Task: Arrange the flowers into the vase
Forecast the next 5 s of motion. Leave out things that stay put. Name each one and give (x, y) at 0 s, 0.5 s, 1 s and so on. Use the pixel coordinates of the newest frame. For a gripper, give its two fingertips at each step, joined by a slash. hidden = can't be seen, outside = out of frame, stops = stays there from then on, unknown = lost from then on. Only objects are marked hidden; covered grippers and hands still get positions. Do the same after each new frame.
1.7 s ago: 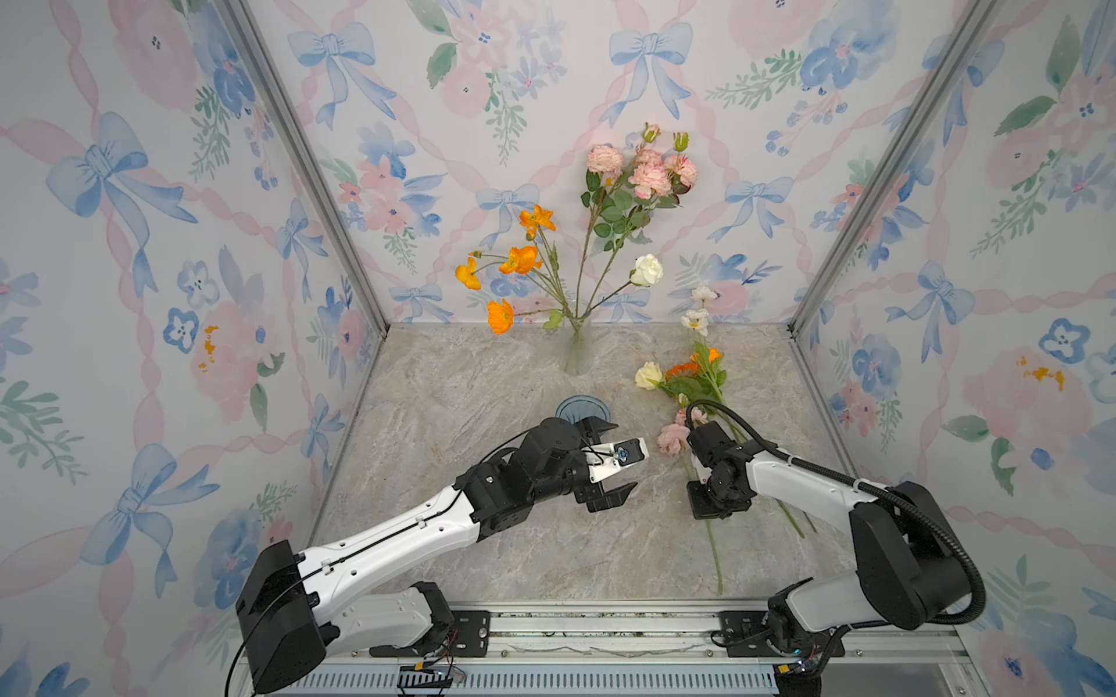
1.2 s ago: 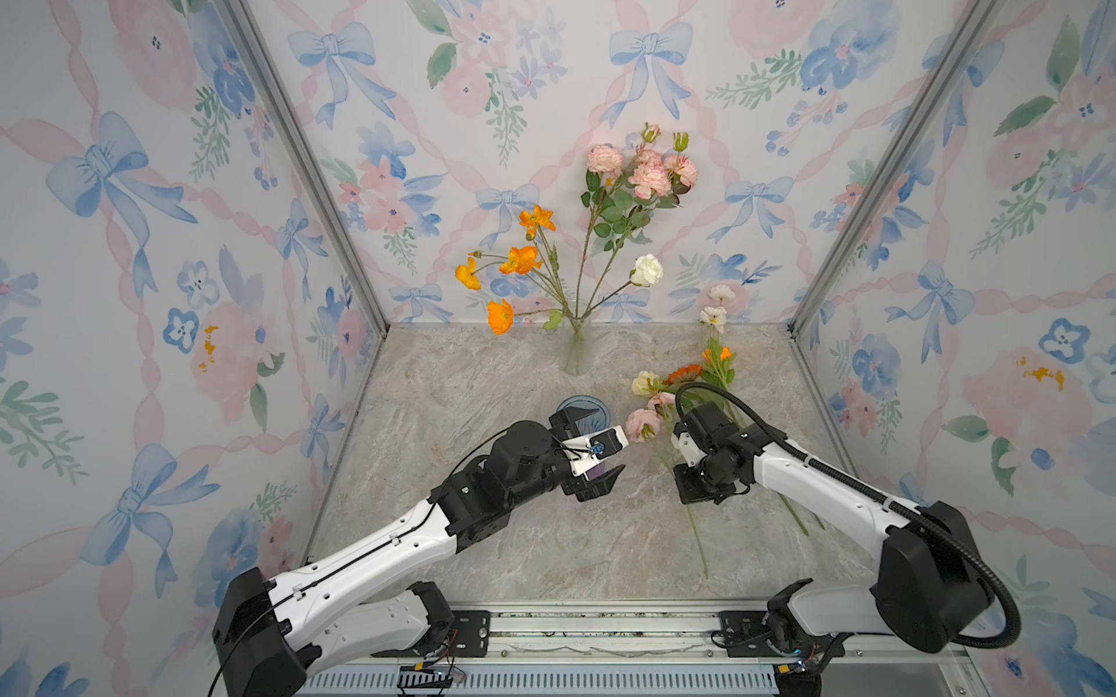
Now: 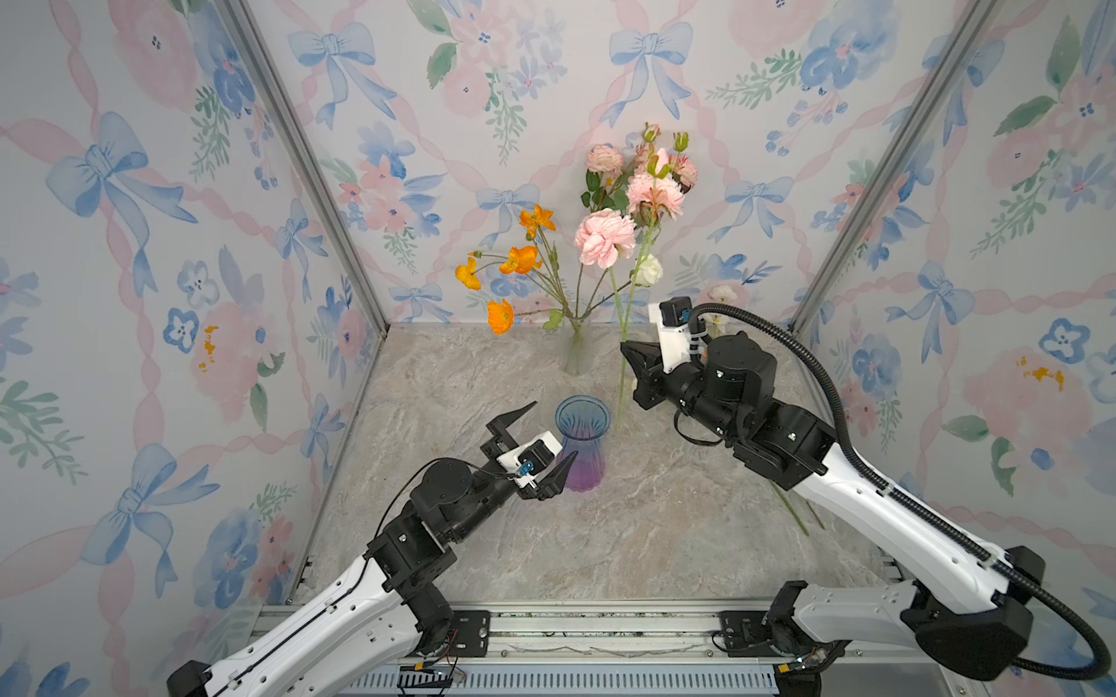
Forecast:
pink flower stem: (630, 247) (584, 278) (563, 323) (561, 346) (563, 353) (572, 372) (575, 377) (572, 368) stops
robot's left gripper: (536, 404)/(574, 450) (530, 408)/(568, 451) (531, 407)/(569, 450) (533, 407)/(570, 451) (535, 408)/(572, 451) (535, 408)/(572, 452) (550, 410)/(583, 457) (637, 385)/(660, 440) (636, 400)/(661, 451) stops
robot's right gripper: (622, 346)/(624, 345) (580, 353)/(582, 352) (571, 385)/(573, 384) (571, 404)/(573, 403) (573, 410)/(574, 409) (573, 413)/(580, 408) (598, 417)/(630, 400) (740, 414)/(775, 423) (738, 427)/(752, 426) stops

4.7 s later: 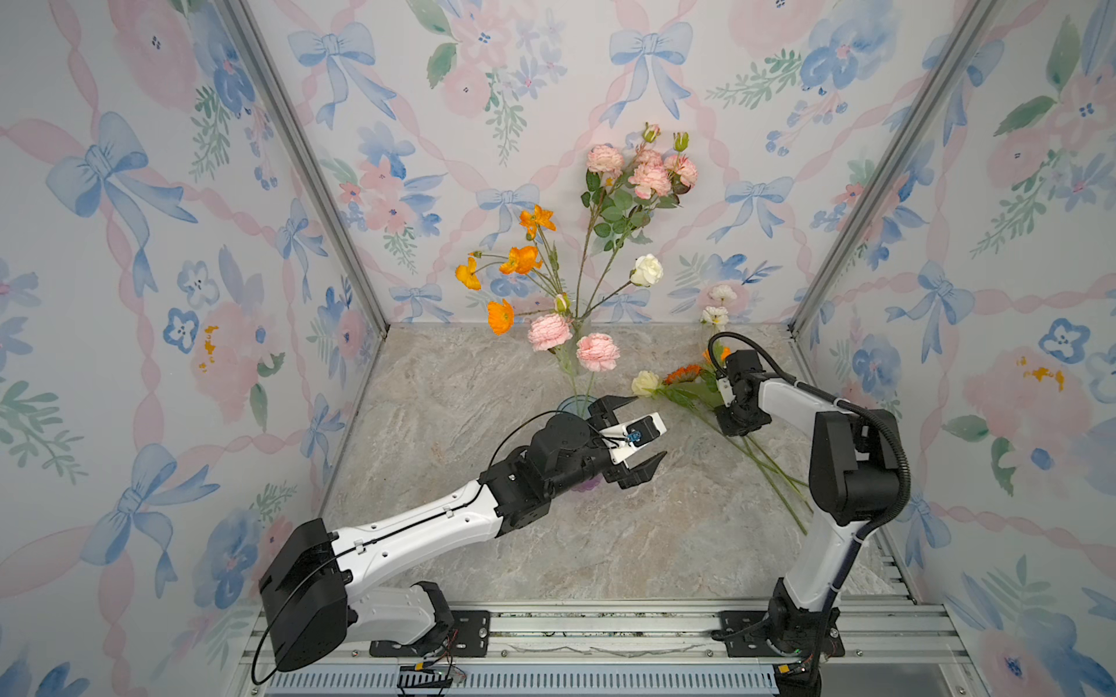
red-orange gerbera: (729, 427) (729, 424) (724, 417) (715, 410) (723, 374) (711, 332) (698, 290) (685, 247) (631, 308) (612, 353) (604, 369)
white flower spray: (734, 383) (732, 386) (753, 395) stops
robot's left gripper: (635, 399)/(662, 450) (637, 400)/(663, 451) (637, 400)/(663, 452) (638, 401)/(663, 452) (629, 391)/(658, 444) (560, 408)/(596, 458) (541, 402)/(580, 446) stops
robot's right gripper: (736, 429)/(749, 426) (733, 430)/(745, 427) (732, 426)/(735, 425) (721, 414)/(723, 414) (722, 393)/(723, 393) (727, 370)/(729, 370) (681, 310)/(684, 310) (654, 293)/(656, 293) (606, 351)/(608, 351) (593, 387)/(595, 387) (590, 396)/(600, 394)

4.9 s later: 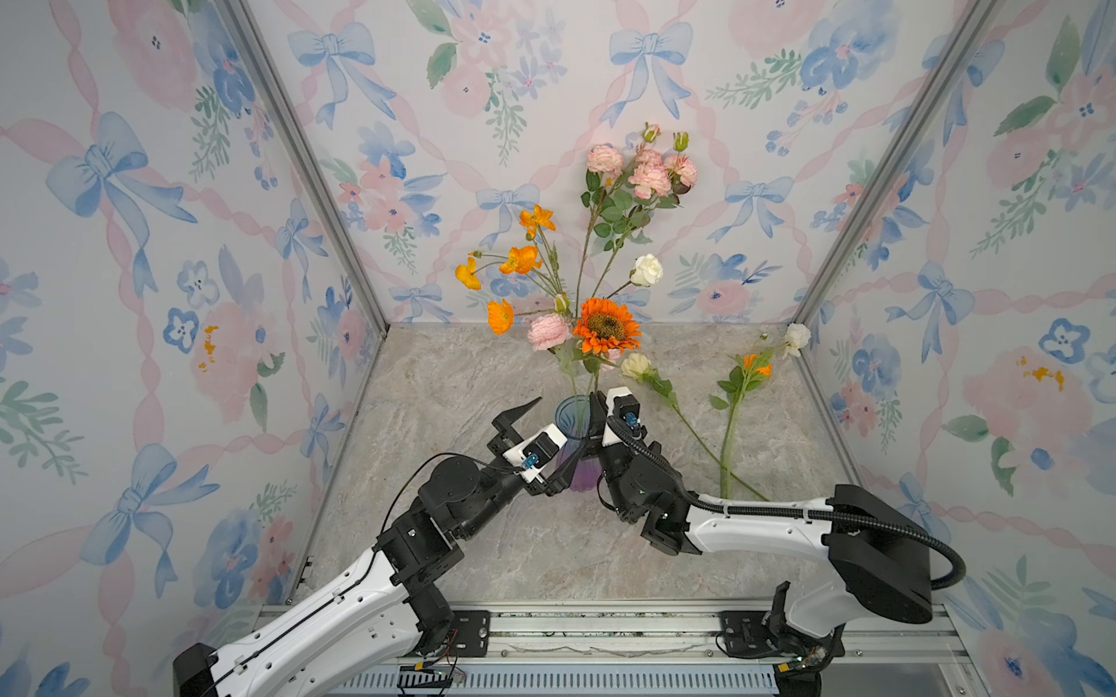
red-orange gerbera: (600, 371) (628, 356) (637, 357) stops
white flower spray: (753, 399) (753, 399) (753, 399) (753, 399) (753, 399) (751, 398) (746, 396) (741, 385) (739, 355) (739, 311) (695, 213)
robot's left gripper: (541, 400)/(581, 445) (543, 401)/(582, 446) (544, 401)/(583, 447) (588, 410)/(615, 462) (648, 416)/(663, 471) (638, 419)/(654, 474) (638, 419)/(654, 474) (639, 421)/(655, 476) (636, 416)/(653, 472) (611, 399)/(636, 455) (520, 421)/(561, 467)
robot's right gripper: (591, 395)/(598, 394) (599, 399)/(618, 396) (608, 409)/(640, 402) (713, 411)/(745, 418) (735, 428)/(753, 435) (726, 417)/(739, 420) (731, 419)/(734, 419) (719, 411)/(721, 411) (725, 394)/(727, 394) (718, 396)/(720, 396) (667, 357)/(670, 356)

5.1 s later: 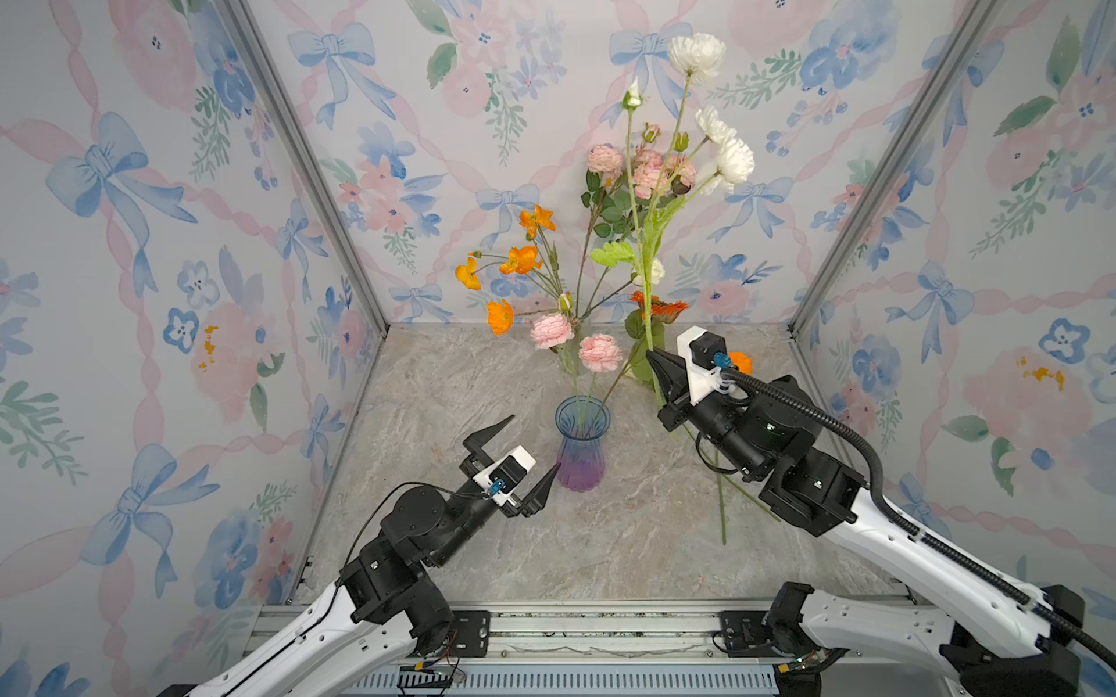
white flower spray: (670, 195) (621, 170) (576, 207) (547, 266) (545, 290) (543, 313) (506, 341) (495, 344) stops
robot's left gripper: (515, 418)/(558, 462) (526, 416)/(565, 461) (526, 416)/(565, 461) (526, 416)/(565, 460) (527, 416)/(566, 460) (527, 416)/(565, 459) (529, 416)/(567, 459) (533, 417)/(570, 461) (570, 395)/(601, 446) (646, 416)/(662, 473) (656, 432)/(672, 489)
robot's right gripper: (648, 352)/(650, 351) (581, 319)/(583, 317) (559, 345)/(561, 343) (553, 378)/(554, 376) (552, 400)/(554, 398) (557, 406)/(559, 404) (558, 407)/(564, 401) (568, 410)/(585, 395) (591, 418)/(632, 387) (722, 412)/(770, 423) (701, 428)/(728, 430)

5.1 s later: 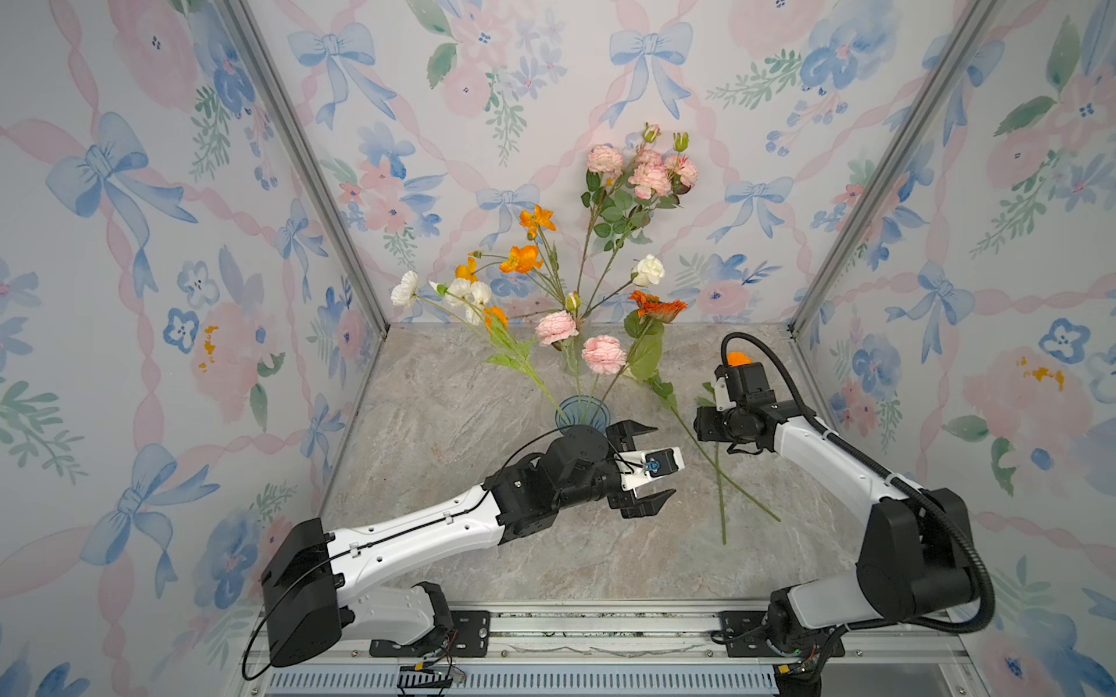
cream rose: (685, 418) (685, 418) (685, 418) (688, 415) (692, 392) (739, 322) (729, 254) (681, 220) (628, 255) (608, 304) (603, 335)
robot's left gripper: (656, 431)/(672, 489) (653, 430)/(670, 486) (652, 430)/(669, 486) (651, 428)/(668, 484) (636, 413)/(657, 468) (564, 410)/(598, 461) (535, 411)/(575, 457) stops
robot's right gripper: (696, 426)/(721, 427) (686, 439)/(702, 437) (687, 437)/(696, 435) (684, 438)/(686, 437) (689, 413)/(691, 413) (722, 379)/(724, 380) (697, 349)/(699, 347) (630, 311)/(632, 309) (590, 341)/(591, 339) (584, 367)/(586, 365) (581, 390)/(583, 388)

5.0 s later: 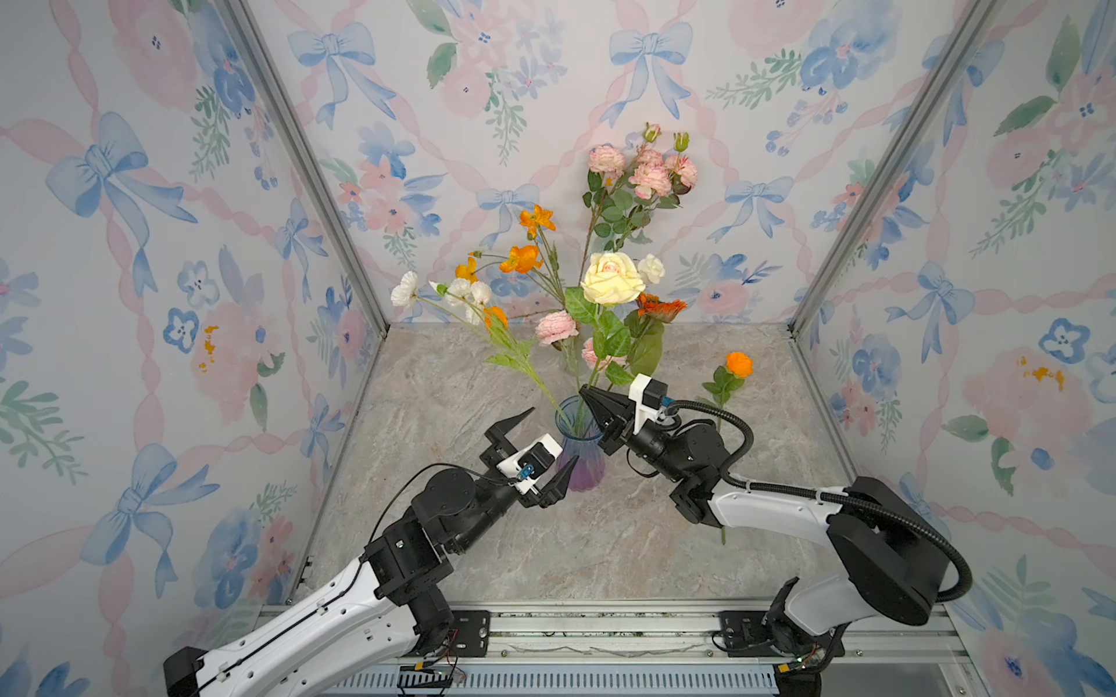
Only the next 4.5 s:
cream rose: (603, 335) (600, 357) (635, 416) (648, 412) (665, 408) stops
robot's left gripper: (534, 410)/(575, 455) (537, 411)/(576, 456) (541, 412)/(580, 458) (542, 412)/(580, 458) (542, 412)/(580, 457) (554, 417)/(588, 465) (596, 442)/(617, 495) stops
robot's right gripper: (581, 390)/(583, 388) (583, 408)/(585, 406) (586, 424)/(594, 416) (595, 430)/(630, 401) (636, 435)/(673, 407) (670, 456)/(709, 436) (718, 450)/(746, 460) (710, 429)/(721, 432) (715, 435)/(721, 436) (717, 435)/(719, 436)

